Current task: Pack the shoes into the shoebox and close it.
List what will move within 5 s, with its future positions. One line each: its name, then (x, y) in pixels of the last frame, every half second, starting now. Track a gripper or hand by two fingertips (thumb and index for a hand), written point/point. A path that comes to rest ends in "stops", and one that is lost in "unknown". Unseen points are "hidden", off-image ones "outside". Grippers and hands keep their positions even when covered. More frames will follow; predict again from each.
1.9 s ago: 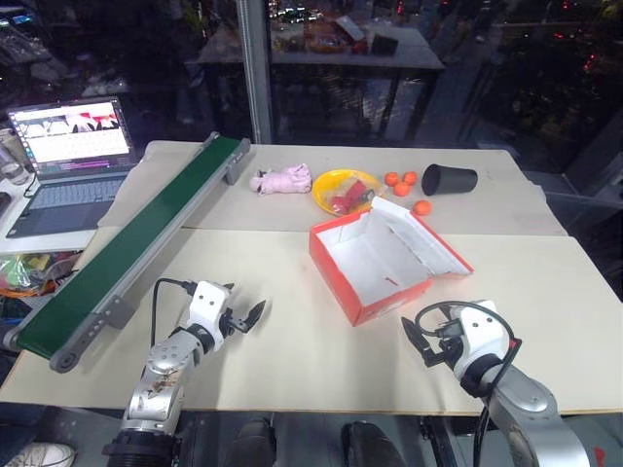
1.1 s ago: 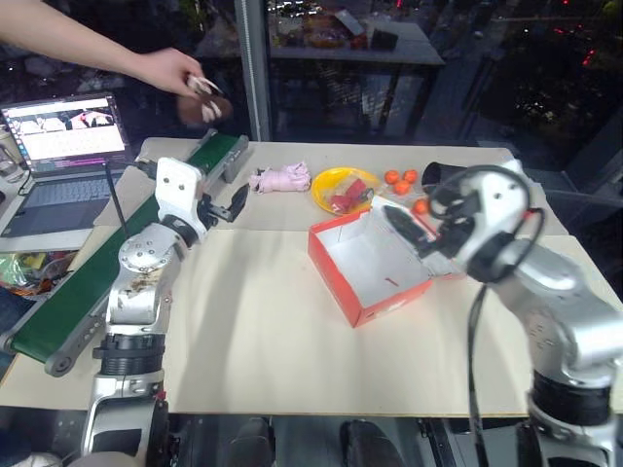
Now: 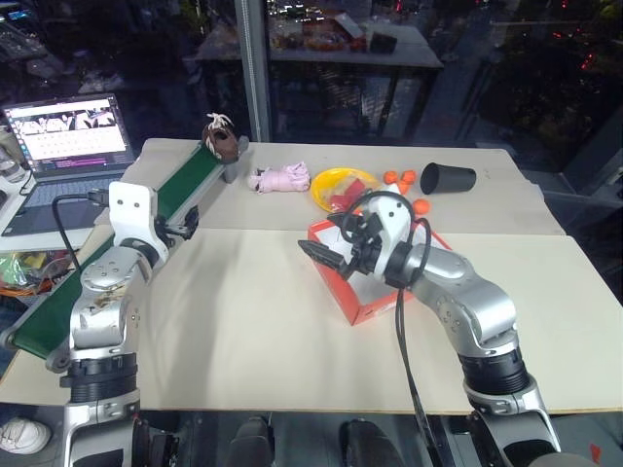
brown shoe with white laces: (222, 140) (222, 140) (222, 140) (224, 142) (218, 138) (202, 149) (180, 171) (152, 197) (118, 231) (138, 216) (221, 181)
brown shoe with white laces: hidden hidden (167, 120) (190, 128) (192, 126) hidden hidden hidden hidden hidden hidden
left gripper: (153, 196)/(196, 205) (140, 196)/(183, 205) (140, 205)/(184, 213) (146, 207)/(189, 216) (146, 211)/(190, 220) (121, 220)/(165, 227) (79, 234)/(124, 238) (70, 231)/(114, 237) (87, 232)/(126, 254) (109, 228)/(129, 243) (194, 198)/(215, 211)
right gripper: (298, 241)/(328, 217) (298, 249)/(327, 224) (299, 251)/(328, 225) (300, 252)/(329, 226) (299, 252)/(328, 227) (299, 253)/(326, 226) (299, 254)/(323, 225) (295, 258)/(317, 229) (300, 256)/(323, 226) (310, 251)/(336, 222) (371, 167)/(384, 170)
human hand: outside outside (164, 122)/(165, 105) (178, 134)/(217, 110) (199, 126)/(231, 130) outside outside outside outside outside outside

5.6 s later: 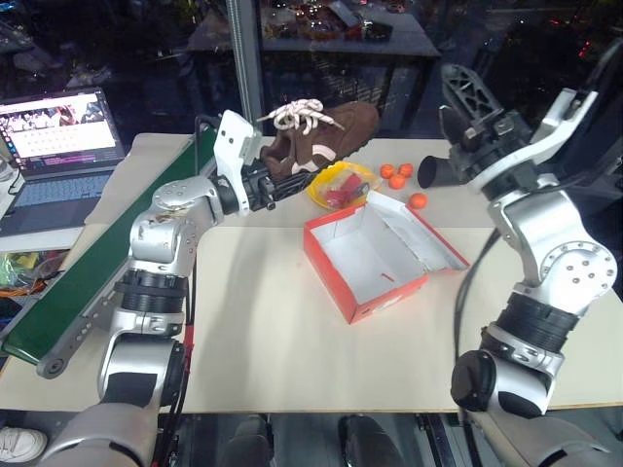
brown shoe with white laces: (319, 139) (345, 134) (368, 130) (386, 125) (380, 232) (387, 260) (378, 264) stops
left gripper: (295, 162)/(317, 173) (322, 159)/(346, 168) (342, 159)/(364, 167) (281, 174)/(311, 197) (262, 197)/(294, 220) (260, 202)/(294, 222) (254, 203)/(289, 223) (231, 209)/(266, 226) (137, 227)/(179, 234) (85, 233)/(130, 238) (88, 242)/(133, 248)
right gripper: (444, 66)/(441, 107) (391, 90)/(397, 125) (388, 108)/(394, 124) (408, 97)/(410, 117) (380, 209)/(388, 200) (373, 239)/(381, 229) (346, 239)/(366, 218) (314, 203)/(334, 171) (303, 224)/(324, 194) (292, 236)/(314, 208) (293, 249)/(319, 224)

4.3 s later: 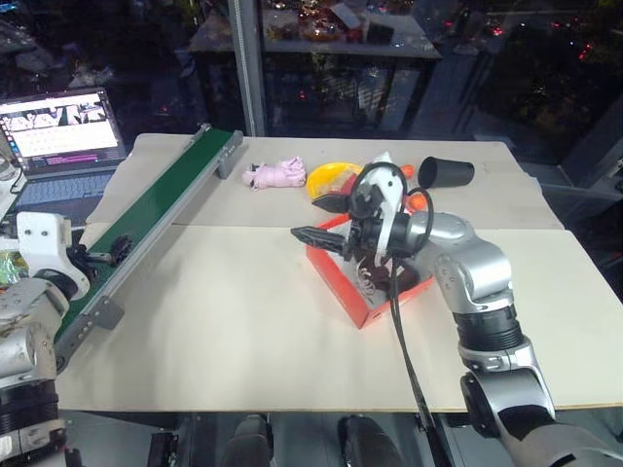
brown shoe with white laces: hidden hidden (202, 137) (181, 158) (155, 184) (132, 212) (120, 223) (195, 165) (299, 152) (319, 135) (329, 121)
left gripper: (84, 230)/(128, 234) (87, 239)/(132, 244) (91, 235)/(135, 241) (99, 209)/(141, 217) (108, 190)/(147, 199) (106, 215)/(136, 227) (99, 225)/(120, 238) (177, 168)/(197, 175) (281, 157)/(300, 163) (301, 143)/(320, 148) (310, 131)/(328, 136)
right gripper: (291, 231)/(311, 201) (292, 244)/(317, 218) (297, 248)/(325, 223) (300, 241)/(328, 216) (295, 240)/(323, 215) (294, 241)/(322, 215) (296, 241)/(324, 216) (295, 192)/(325, 183) (321, 139)/(334, 156) (342, 126)/(351, 150) (350, 129)/(359, 150)

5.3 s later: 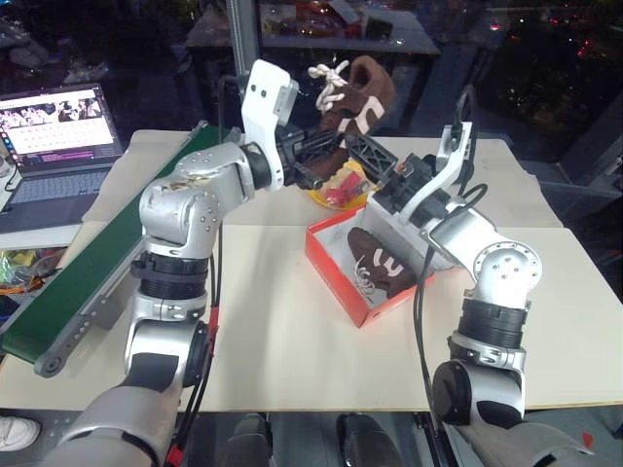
brown shoe with white laces: (380, 264) (380, 264) (380, 264) (381, 264) (384, 264) (382, 266) (378, 269) (387, 272) (395, 276) stops
brown shoe with white laces: (347, 120) (347, 133) (357, 128) (367, 168) (362, 241) (352, 269) (349, 274) (358, 278) (366, 281) stops
red shoebox with hinged lid: (381, 260) (381, 260) (381, 260) (381, 260) (380, 260) (375, 264) (370, 268) (376, 270) (383, 273) (388, 272) (390, 270)
left gripper: (324, 129)/(344, 135) (327, 143)/(349, 151) (329, 145)/(357, 158) (290, 141)/(329, 160) (245, 138)/(284, 157) (238, 152)/(278, 169) (232, 162)/(273, 179) (236, 164)/(277, 181) (241, 166)/(281, 183) (262, 183)/(296, 206) (297, 210)/(318, 242)
right gripper: (346, 135)/(355, 152) (351, 134)/(360, 146) (362, 130)/(372, 137) (372, 166)/(381, 162) (364, 234)/(373, 226) (347, 260)/(356, 248) (331, 259)/(342, 245) (334, 263)/(345, 249) (336, 266)/(348, 253) (386, 276)/(398, 263) (461, 285)/(473, 279)

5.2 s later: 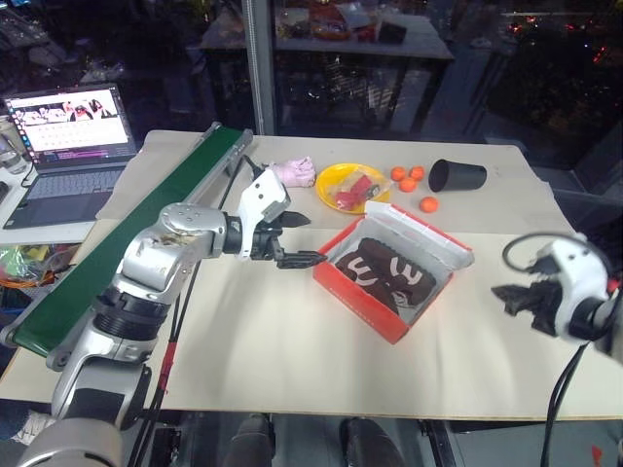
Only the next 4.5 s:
brown shoe with white laces: (397, 271) (383, 268) (367, 266) (350, 264) (347, 265) (347, 265) hidden hidden hidden hidden
brown shoe with white laces: (368, 281) (351, 277) (332, 273) (314, 269) (311, 268) (311, 268) hidden hidden hidden hidden
red shoebox with hinged lid: (391, 270) (379, 266) (365, 262) (353, 260) (352, 260) (368, 246) (350, 255) (333, 265) stops
left gripper: (311, 221)/(327, 257) (309, 214)/(326, 251) (302, 211)/(321, 248) (297, 208)/(317, 246) (298, 209)/(317, 246) (286, 207)/(305, 245) (266, 210)/(287, 245) (246, 213)/(270, 245) (253, 224)/(276, 256) (249, 238)/(273, 269)
right gripper: (492, 289)/(502, 286) (452, 295)/(462, 291) (419, 290)/(428, 284) (386, 290)/(394, 283) (393, 303)/(400, 302) (429, 266)/(439, 261) (378, 269)/(387, 263) (327, 271)/(335, 265) (374, 266)/(396, 251) (420, 274)/(452, 256)

